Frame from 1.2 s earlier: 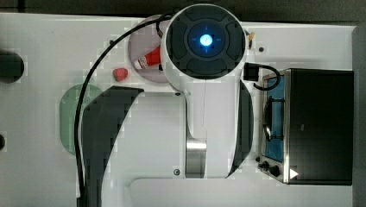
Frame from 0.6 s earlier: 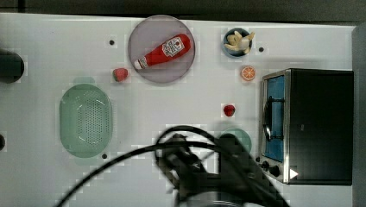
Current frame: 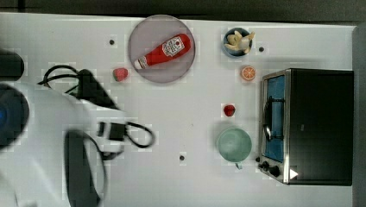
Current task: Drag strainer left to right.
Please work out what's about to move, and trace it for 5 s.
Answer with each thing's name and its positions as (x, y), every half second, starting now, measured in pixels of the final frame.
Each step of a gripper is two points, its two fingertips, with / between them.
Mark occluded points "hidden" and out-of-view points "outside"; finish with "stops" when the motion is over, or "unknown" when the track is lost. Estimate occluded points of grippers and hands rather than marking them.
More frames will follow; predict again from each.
green oval strainer: hidden (86, 121) (86, 121) (87, 122) (94, 125) (104, 122) (127, 120) (159, 123) (179, 121) (192, 121) (194, 122)
gripper: (112, 142)/(92, 112) (81, 150)/(76, 123) (74, 130)/(69, 103) (101, 145)/(101, 122) (111, 140)/(111, 117) (121, 132)/(122, 110) (146, 136)/(148, 113) (174, 134)/(177, 112) (193, 132)/(196, 109) (205, 133)/(207, 110) (209, 134)/(209, 111)

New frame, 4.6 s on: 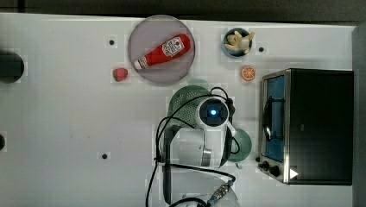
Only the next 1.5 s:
gripper: (206, 134)/(208, 111) (208, 136)/(205, 113) (210, 122)/(194, 95) (232, 136)/(207, 101)

